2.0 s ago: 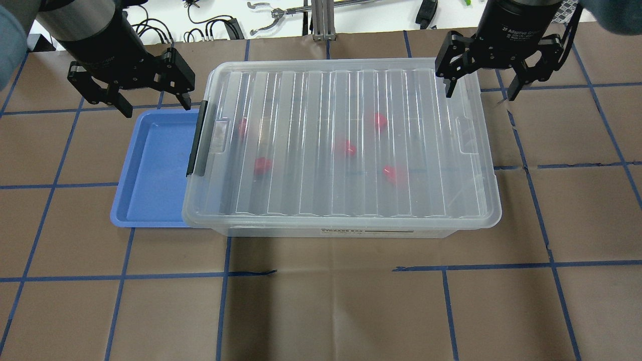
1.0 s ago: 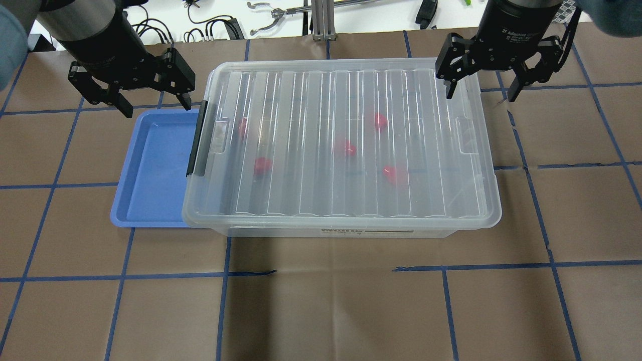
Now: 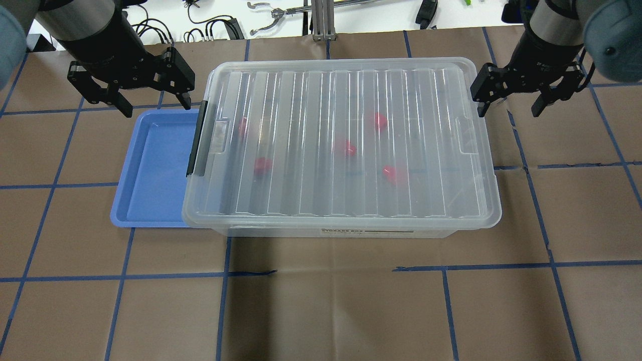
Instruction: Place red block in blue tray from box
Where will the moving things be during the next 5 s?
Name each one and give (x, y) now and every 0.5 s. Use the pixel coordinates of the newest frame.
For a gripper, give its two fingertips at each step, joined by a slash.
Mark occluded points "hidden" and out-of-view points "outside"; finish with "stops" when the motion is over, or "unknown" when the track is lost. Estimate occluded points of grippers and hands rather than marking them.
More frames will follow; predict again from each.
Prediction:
clear plastic box lid: (342, 141) (342, 141) (342, 141) (342, 141) (354, 141) (368, 141) (381, 141) (391, 140) (404, 141) (416, 141) (427, 141)
robot's left gripper: (134, 113)/(187, 105) (133, 113)/(187, 105) (133, 113)/(187, 105) (133, 113)/(187, 105) (133, 113)/(187, 105) (133, 113)/(187, 106) (133, 113)/(187, 106) (133, 113)/(186, 106) (133, 111)/(186, 104) (138, 109)/(190, 108) (145, 109)/(194, 117)
robot's right gripper: (480, 111)/(530, 111) (476, 139)/(522, 140) (477, 148)/(522, 149) (479, 150)/(524, 149) (491, 150)/(535, 148) (509, 150)/(554, 148) (517, 150)/(563, 147) (529, 151)/(575, 148) (540, 153)/(586, 149) (556, 153)/(603, 148) (567, 152)/(615, 147)

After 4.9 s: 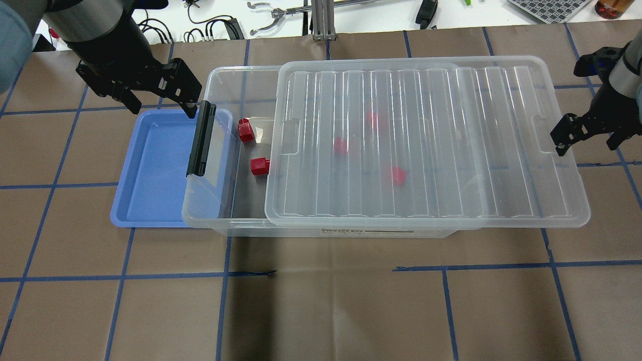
clear plastic box lid: (423, 140) (442, 141) (450, 140) stops
robot's left gripper: (143, 110)/(193, 116) (153, 107)/(195, 126) (163, 102)/(184, 136) (175, 108)/(179, 147) (182, 105)/(175, 145) (199, 103)/(191, 143) (227, 119)/(223, 156) (249, 138)/(245, 172) (256, 146)/(253, 176) (260, 148)/(257, 178) (262, 153)/(259, 180)
robot's right gripper: (565, 152)/(613, 147) (582, 154)/(631, 149) (593, 152)/outside (595, 124)/outside (557, 90)/(617, 88) (505, 79)/(566, 82) (460, 85)/(519, 90) (447, 92)/(503, 95) stops

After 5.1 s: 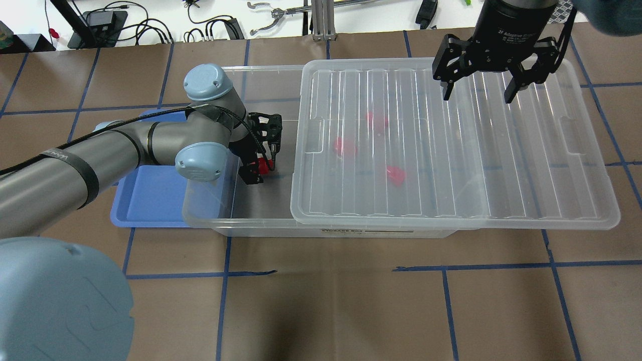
red block: (263, 166) (261, 159) (257, 147) (242, 132) (229, 123) (191, 123) (152, 127) (142, 139) (154, 156) (163, 166) (167, 171)
robot's left gripper: (262, 153)/(260, 179) (261, 157)/(261, 168) (255, 143)/(255, 155) (240, 130)/(240, 144) (226, 119)/(226, 134) (176, 121)/(175, 135) (137, 125)/(135, 139) (139, 136)/(136, 149) (155, 154)/(153, 166) (166, 166)/(165, 178) (172, 171)/(170, 183)
robot's right gripper: (448, 97)/(504, 100) (448, 97)/(504, 100) (448, 97)/(504, 100) (448, 98)/(504, 101) (448, 98)/(504, 101) (472, 92)/(528, 93) (557, 96)/(613, 96) (606, 132)/outside (614, 158)/outside (619, 163)/outside (606, 160)/outside

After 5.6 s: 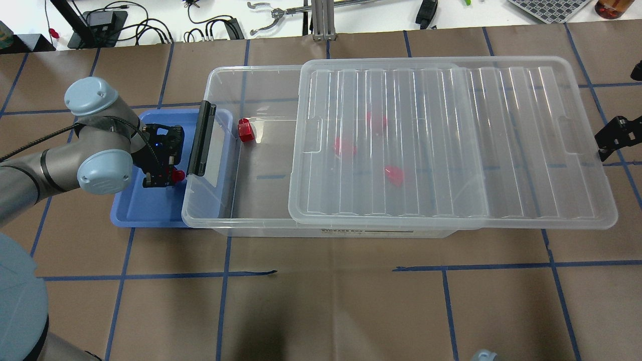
clear plastic box lid: (447, 140) (440, 139) (428, 139) (413, 140) (401, 140) (394, 140) (385, 141) (372, 141) (358, 141) (346, 141) (343, 141)
robot's left gripper: (173, 172)/(171, 184) (172, 162)/(168, 189) (171, 158)/(166, 189) (169, 153)/(165, 184) (156, 143)/(152, 176) (131, 128)/(124, 165) (114, 125)/(104, 165) (134, 118)/(142, 157) (143, 112)/(176, 140) (145, 110)/(194, 120) (155, 119)/(208, 118)
robot's right gripper: (600, 157)/outside (591, 155)/(639, 157) (582, 154)/(629, 156) (566, 161)/(612, 164) (551, 158)/(598, 161) (547, 161)/(593, 163) (535, 162)/(581, 163) (526, 162)/(571, 163) (508, 164)/(553, 165) (497, 165)/(541, 166) (495, 163)/(539, 165)

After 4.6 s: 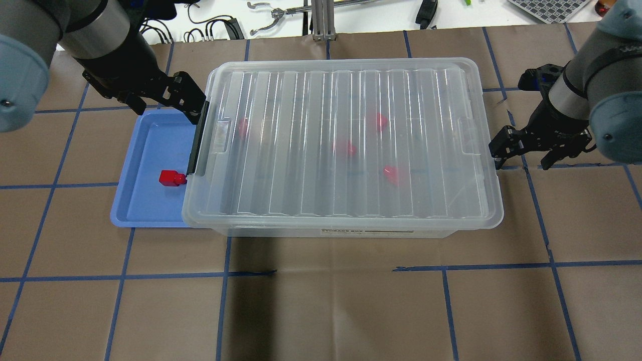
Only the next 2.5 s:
robot's left gripper: (146, 111)/(196, 119) (156, 120)/(209, 118) (155, 129)/(209, 125) (149, 128)/(204, 123) (149, 131)/(203, 127) (148, 132)/(203, 128)
robot's right gripper: (497, 165)/(541, 166) (495, 162)/(539, 163) (500, 124)/(548, 125) (464, 98)/(516, 102) (449, 94)/(505, 99) (451, 94)/(507, 98)

